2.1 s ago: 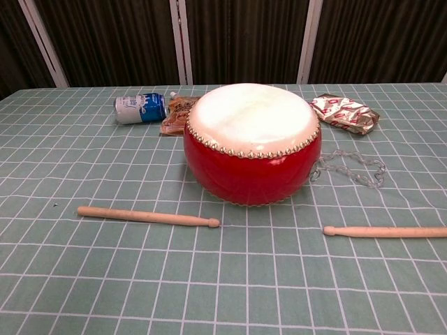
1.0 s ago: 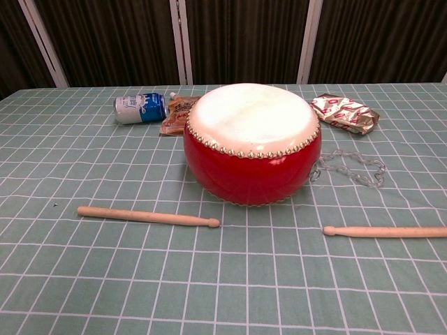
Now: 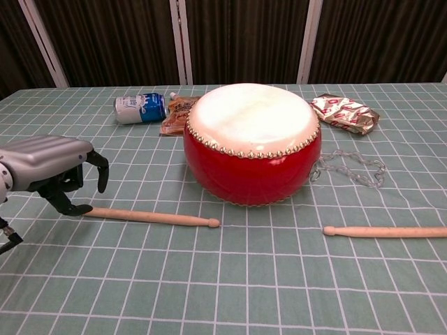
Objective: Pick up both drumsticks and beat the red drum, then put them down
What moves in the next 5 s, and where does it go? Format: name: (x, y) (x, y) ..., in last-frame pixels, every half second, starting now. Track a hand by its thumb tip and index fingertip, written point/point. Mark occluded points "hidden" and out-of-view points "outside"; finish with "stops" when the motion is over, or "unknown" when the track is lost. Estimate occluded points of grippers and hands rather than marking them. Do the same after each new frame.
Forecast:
wooden drumstick: (147, 217) (147, 217) (147, 216) (149, 210) (122, 163) (77, 104) (51, 85) (47, 93) (47, 97) stops
left robot hand: (91, 208)/(101, 191) (107, 220)/(115, 204) (111, 221)/(116, 208) (111, 210)/(115, 200) (80, 166)/(83, 154) (47, 129)/(50, 114) outside outside outside outside outside
right robot hand: outside outside outside outside outside outside outside (442, 219)/(426, 191) (437, 227)/(423, 204) (442, 235)/(431, 214) (446, 236)/(442, 218)

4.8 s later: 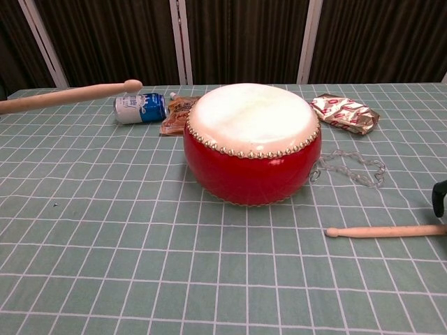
wooden drumstick: (47, 100) (47, 100) (47, 100) (50, 94) (67, 66) (98, 46) (89, 20) (77, 3) (73, 4) (86, 10) (120, 13)
wooden drumstick: (401, 231) (401, 232) (403, 229) (414, 158) (434, 78) (402, 51) (350, 60) (320, 40) (325, 49) (332, 101) (363, 53)
left robot hand: outside outside outside outside (18, 86)/(19, 68) (49, 68)/(49, 51) (50, 46)/(47, 28) (48, 28)/(43, 11) (46, 29)/(40, 11) (50, 39)/(46, 21) (82, 39)/(79, 21)
right robot hand: (446, 236)/(439, 216) (446, 237)/(446, 221) outside outside outside outside outside (371, 56)/(376, 39) (371, 67)/(374, 51) (390, 108)/(388, 94) (394, 80)/(395, 64)

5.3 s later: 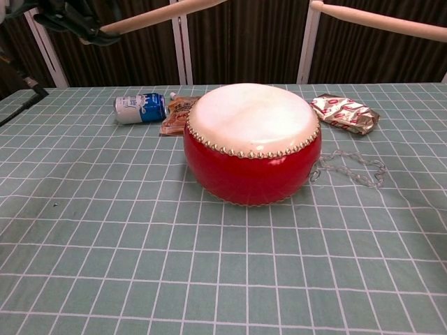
wooden drumstick: (158, 15) (144, 6) (218, 80) (197, 78) (153, 24) (58, 9) (8, 3) (3, 1) (19, 4) (87, 7) (158, 11)
wooden drumstick: (395, 25) (425, 18) (415, 27) (416, 35) (406, 40) (394, 47) hidden (321, 103) (339, 100) (394, 25) (432, 7)
left robot hand: (119, 37)/(117, 20) (177, 4)/(173, 0) (177, 82)/(182, 69) (156, 94)/(161, 79) (113, 40)/(112, 23) (40, 36)/(37, 17) outside outside outside (41, 39)/(39, 19) (118, 35)/(117, 16)
right robot hand: outside outside outside outside outside outside (410, 1)/(416, 0) (379, 101)/(376, 87) (385, 119)/(381, 105) outside outside

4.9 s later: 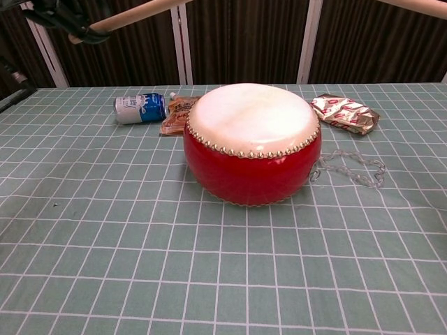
wooden drumstick: (148, 10) (199, 15) (181, 85) (178, 67) (128, 63) (91, 113) (99, 169) (138, 198) (166, 206) (168, 211) (168, 211)
wooden drumstick: (432, 7) (434, 6) (431, 8) (428, 15) (432, 69) (423, 172) (420, 213) (420, 214) (417, 207) (410, 195) (410, 191)
left robot hand: (109, 35)/(107, 16) (156, 33)/(155, 15) (143, 95)/(149, 82) (140, 73)/(146, 58) (81, 76)/(84, 58) (44, 126)/(47, 110) (55, 177)/(58, 163) (92, 202)/(95, 189) (116, 209)/(123, 190) (100, 215)/(121, 173) (49, 192)/(79, 132)

